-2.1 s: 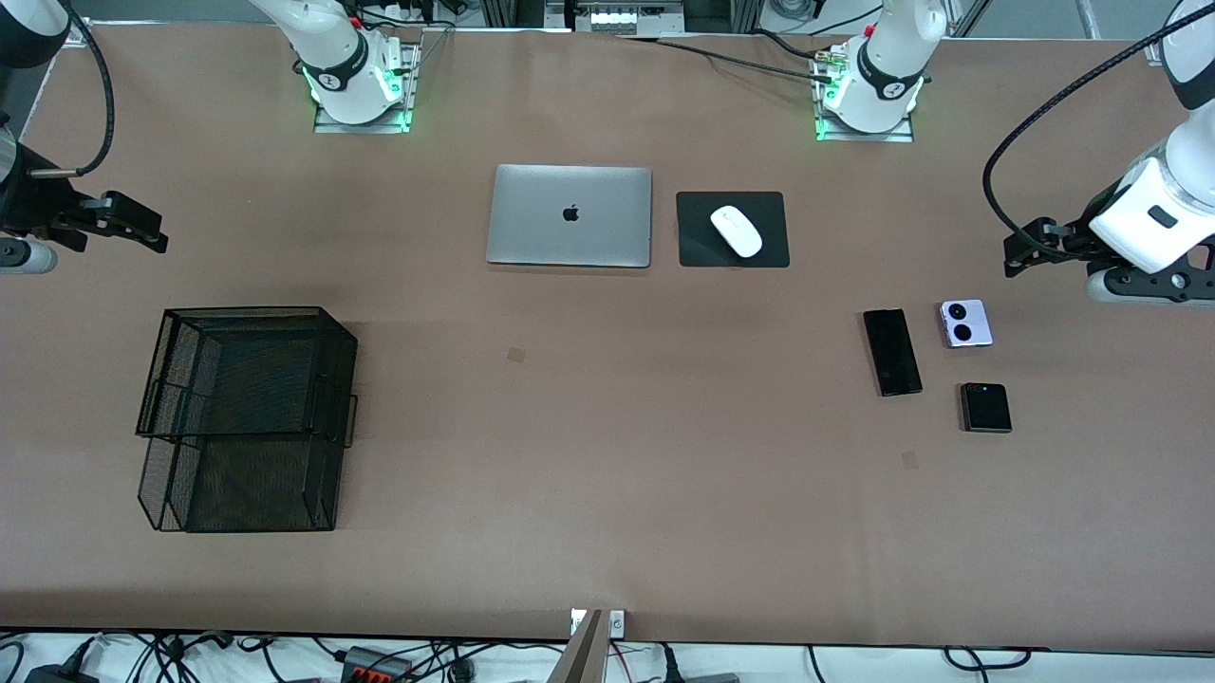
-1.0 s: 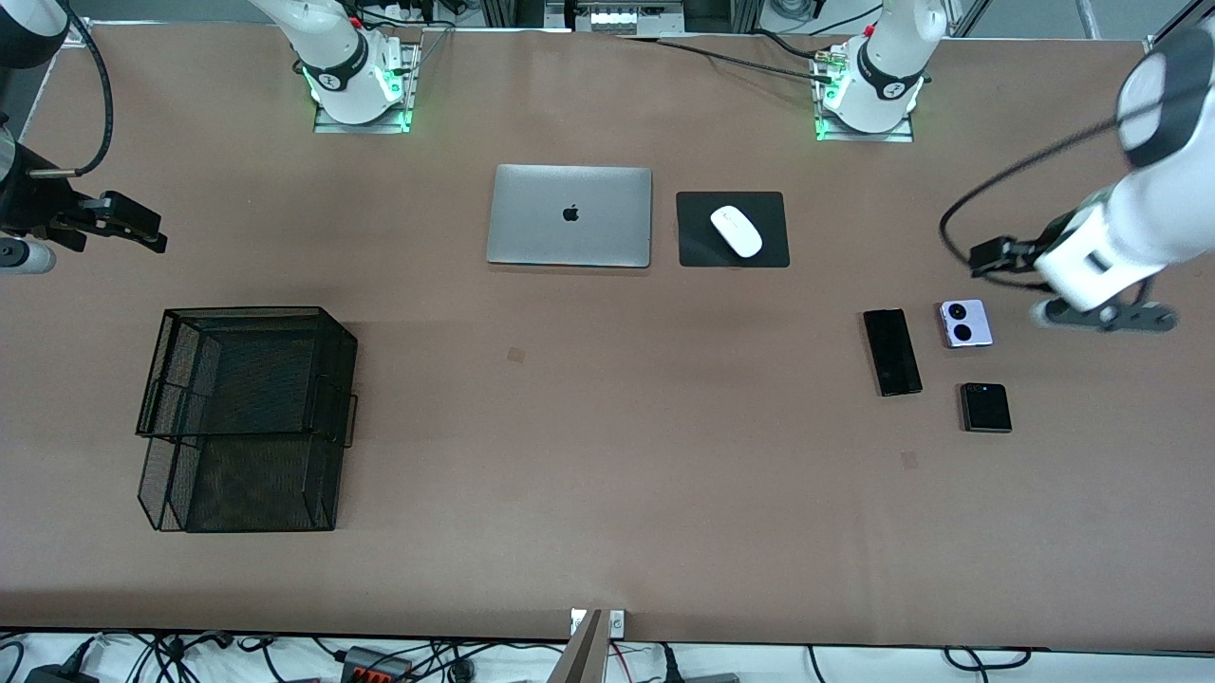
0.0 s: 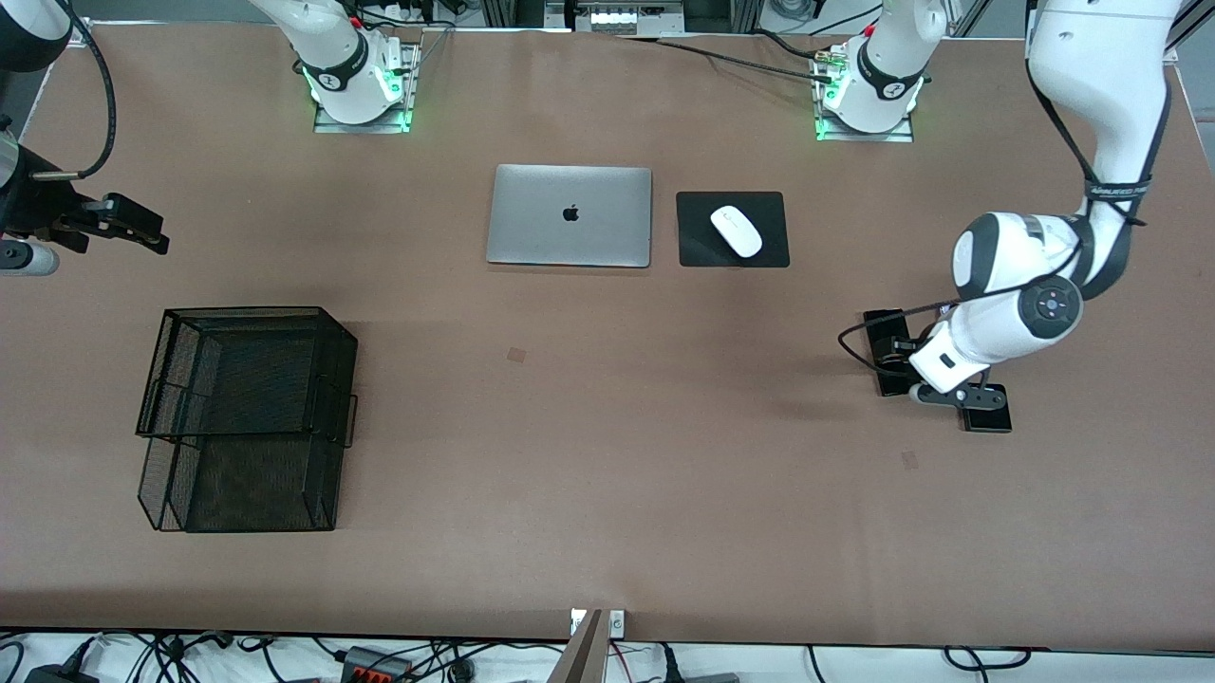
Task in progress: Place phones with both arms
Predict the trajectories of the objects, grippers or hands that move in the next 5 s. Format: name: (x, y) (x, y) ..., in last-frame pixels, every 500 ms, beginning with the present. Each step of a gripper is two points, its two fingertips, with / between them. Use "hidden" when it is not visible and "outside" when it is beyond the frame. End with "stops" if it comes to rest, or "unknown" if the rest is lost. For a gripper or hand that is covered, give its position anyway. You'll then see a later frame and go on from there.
long black smartphone: (892, 351) (892, 351) (892, 351) (889, 353) (875, 354) (773, 354) (638, 350) (606, 343) stops
robot's left gripper: (880, 359)/(931, 364) (863, 354)/(910, 356) (864, 354)/(911, 355) (863, 355)/(908, 353) (860, 357)/(900, 357) (754, 355)/(797, 361) (613, 351)/(653, 355) (577, 336)/(622, 341) (635, 353)/(686, 355) (804, 398)/(862, 396) (946, 417)/(1003, 414)
robot's right gripper: (89, 247)/(163, 248) (99, 257)/(171, 258) (114, 274)/(183, 274) (125, 288)/(193, 287) (136, 301)/(202, 300) (139, 299)/(204, 296) (139, 298)/(205, 295) (142, 295)/(207, 292) (178, 301)/(242, 294) (310, 331)/(370, 312) (454, 352)/(509, 338)

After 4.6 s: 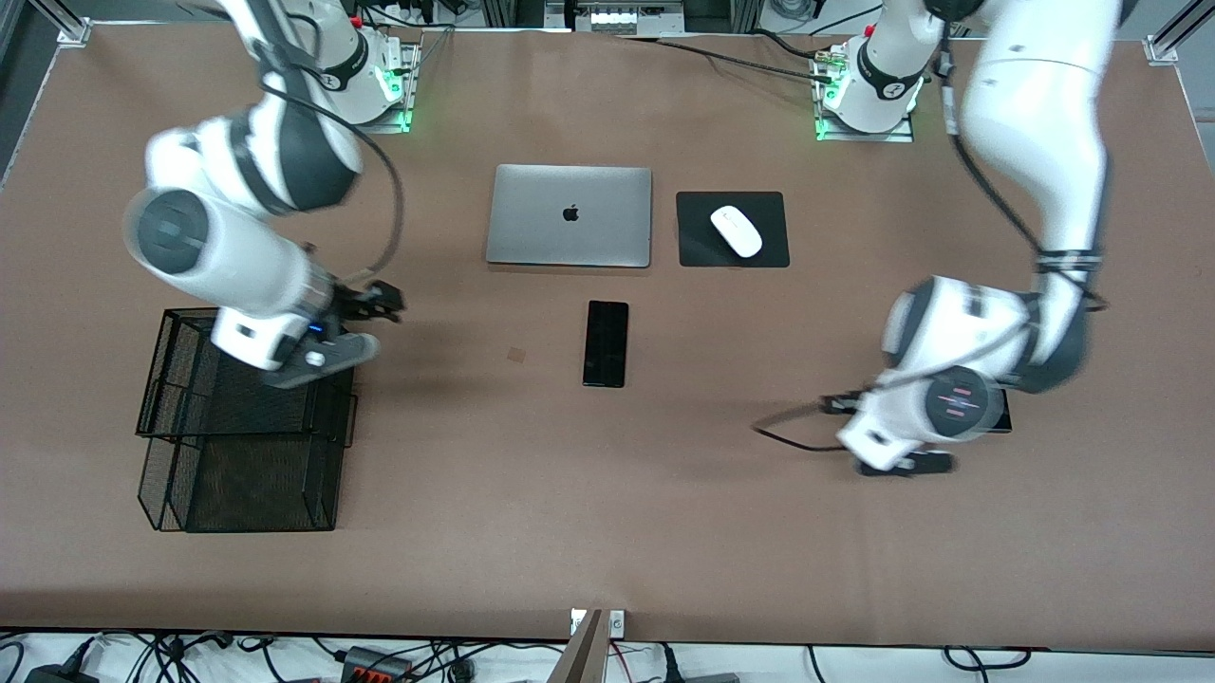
long black smartphone: (606, 343) (606, 343) (606, 343) (606, 343) (606, 343) (606, 343) (606, 343) (602, 350) (537, 369) (410, 363) (301, 346)
robot's left gripper: (840, 404)/(898, 400) (956, 424)/(1012, 423) (954, 420)/(1007, 425) (958, 414)/(1009, 419) (961, 414)/(1011, 417) (965, 417)/(1012, 412) (968, 418)/(1013, 407) stops
robot's right gripper: (337, 339)/(395, 319) (482, 349)/(536, 339) (559, 344)/(609, 341) (586, 339)/(634, 340) (581, 334)/(629, 335) (581, 333)/(628, 335) (581, 331)/(628, 335) (587, 335)/(626, 337) (534, 357)/(577, 360) (378, 355)/(426, 359) (279, 331)/(326, 336)

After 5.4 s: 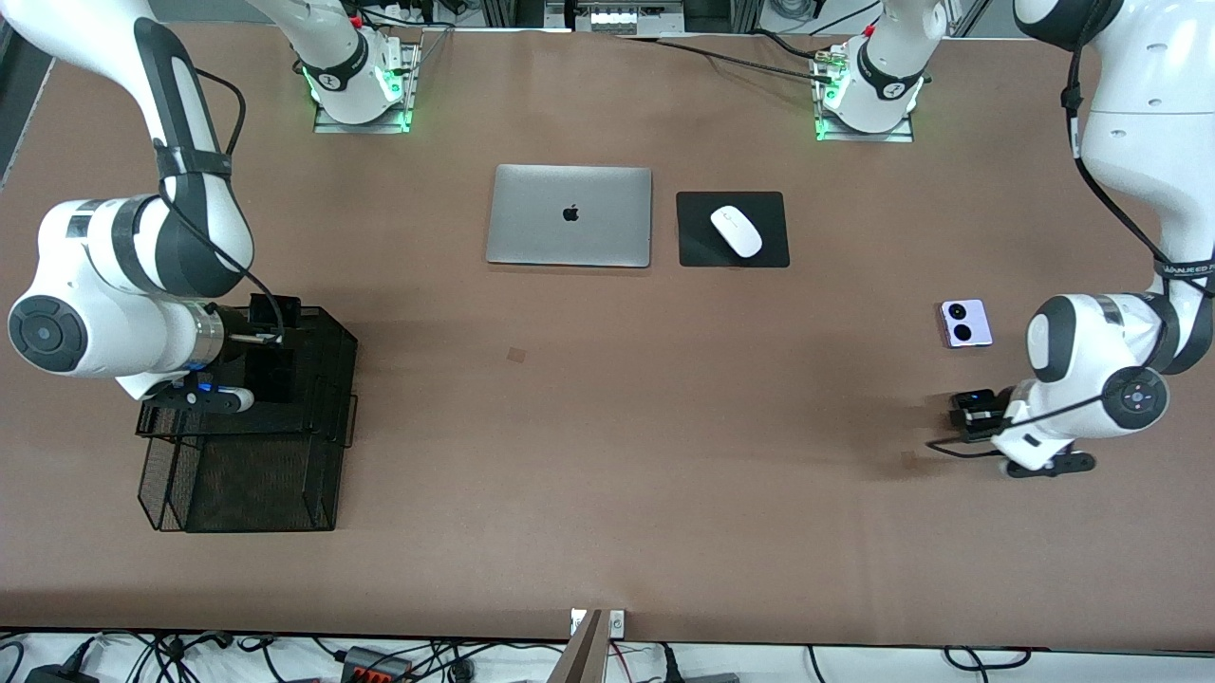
long black smartphone: (271, 349) (273, 362) (277, 374) stops
small black folded phone: (976, 414) (849, 398) (690, 374) (614, 364) stops
robot's left gripper: (952, 419)/(995, 414) (825, 398)/(867, 407) (671, 369)/(709, 381) (589, 357)/(627, 369) (608, 370)/(654, 383) (771, 378)/(825, 392) (861, 349)/(916, 355) (931, 331)/(981, 331) (943, 329)/(992, 331) (943, 328)/(984, 330) (936, 326)/(977, 330)
robot's right gripper: (252, 333)/(298, 337) (253, 350)/(299, 353) (250, 363)/(297, 366) (226, 359)/(285, 361) (260, 356)/(322, 352) (378, 363)/(437, 357) (523, 347)/(575, 353) (567, 352)/(614, 364) (585, 355)/(630, 370) stops

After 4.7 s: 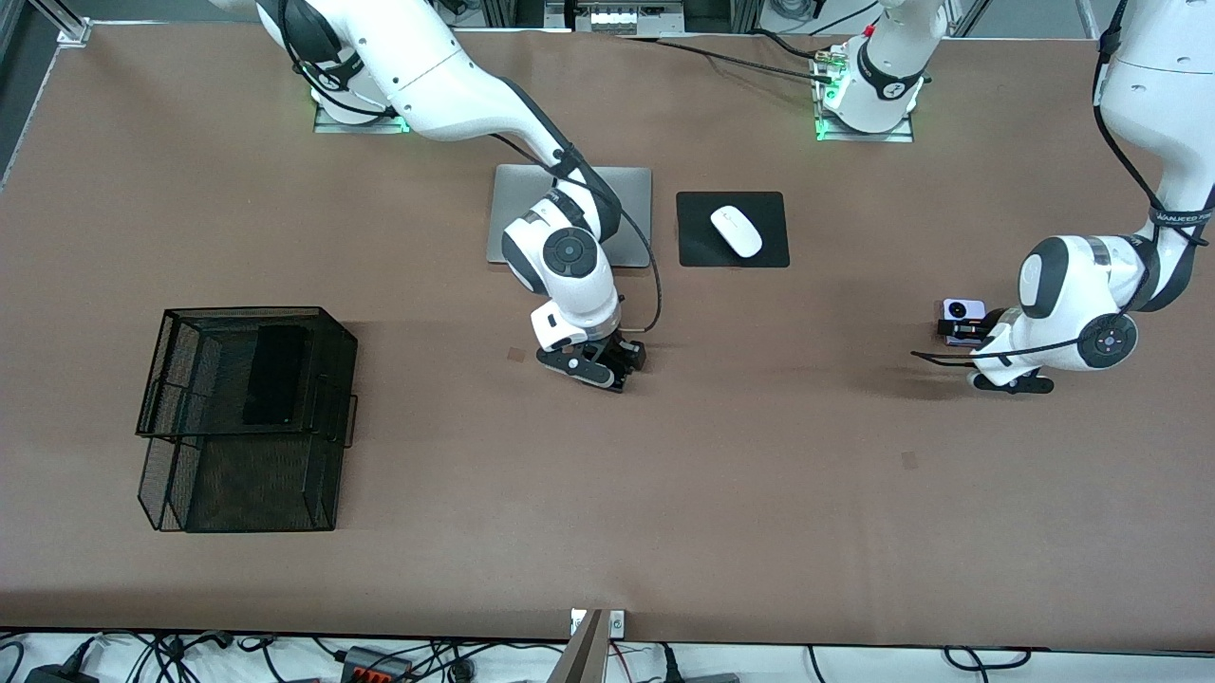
small black folded phone: (607, 364) (607, 361) (598, 360) (584, 363) (485, 362) (348, 359) (212, 357) (209, 369) (206, 381) hidden (205, 383)
lilac folded phone: (964, 323) (941, 327) (869, 348) (779, 365) (709, 369) (646, 367) (598, 353) stops
robot's left gripper: (943, 327)/(983, 330) (924, 329)/(970, 334) (840, 351)/(885, 359) (754, 372)/(792, 376) (722, 380)/(759, 384) (618, 365)/(653, 370) (576, 354)/(619, 365) (681, 367)/(730, 383) (828, 336)/(886, 349) (914, 303)/(987, 311) (929, 276)/(1006, 284)
robot's right gripper: (589, 356)/(629, 369) (590, 356)/(629, 367) (574, 351)/(614, 360) (562, 356)/(603, 363) (481, 368)/(527, 371) (305, 352)/(358, 350) (175, 352)/(225, 347) (171, 368)/(220, 364) (159, 376)/(217, 372) (216, 379)/(279, 369) (401, 400)/(456, 391)

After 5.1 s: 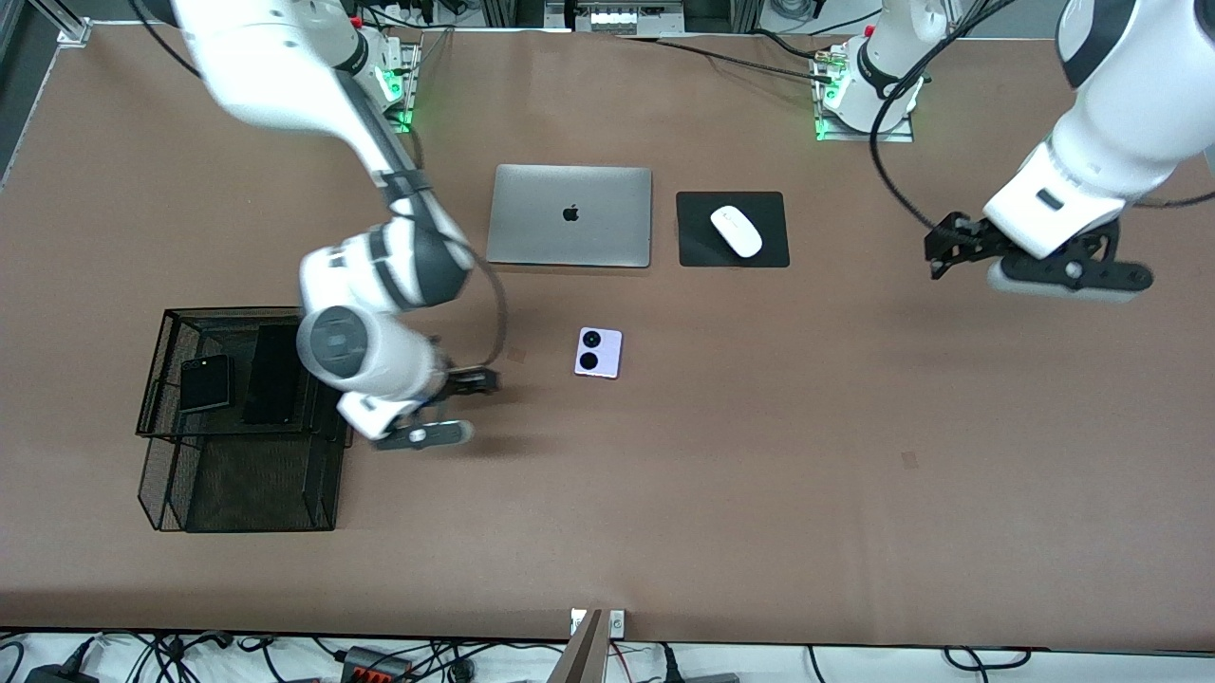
lilac folded phone: (598, 353) (598, 353) (599, 353) (600, 354) (602, 355) (597, 360) (498, 396) (386, 428) (273, 458) (236, 467) (242, 463)
robot's left gripper: (935, 273)/(1012, 280) (984, 259)/(1064, 266) (973, 235)/(1053, 244) (972, 234)/(1052, 243) (971, 233)/(1050, 243) (974, 229)/(1055, 239) stops
robot's right gripper: (431, 395)/(485, 390) (518, 363)/(570, 370) (562, 354)/(609, 368) (577, 355)/(622, 372) (582, 352)/(627, 366) (578, 360)/(618, 372) (480, 392)/(527, 399) (351, 422)/(402, 426) (224, 462)/(280, 459) (204, 481)/(257, 476) (227, 466)/(276, 461)

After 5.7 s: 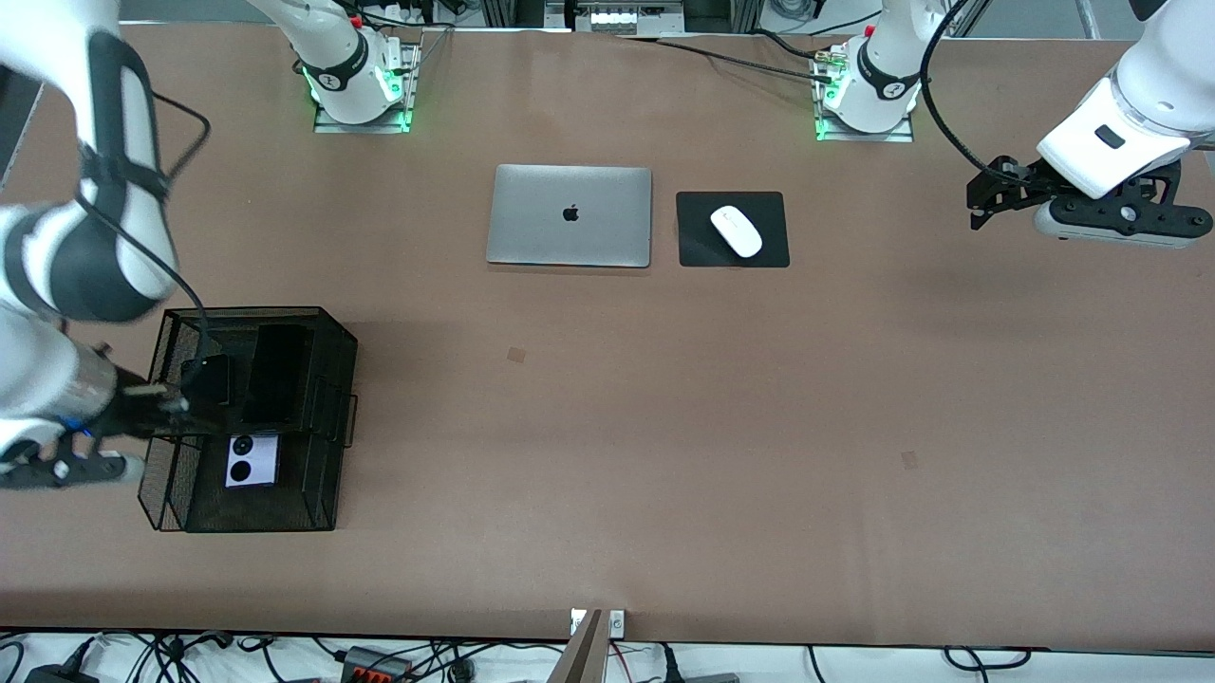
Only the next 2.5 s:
robot's right gripper: (154, 435)/(222, 431) (114, 344)/(186, 340) (89, 308)/(164, 309) (100, 263)/(172, 263) (112, 238)/(182, 238) (113, 240)/(184, 239)

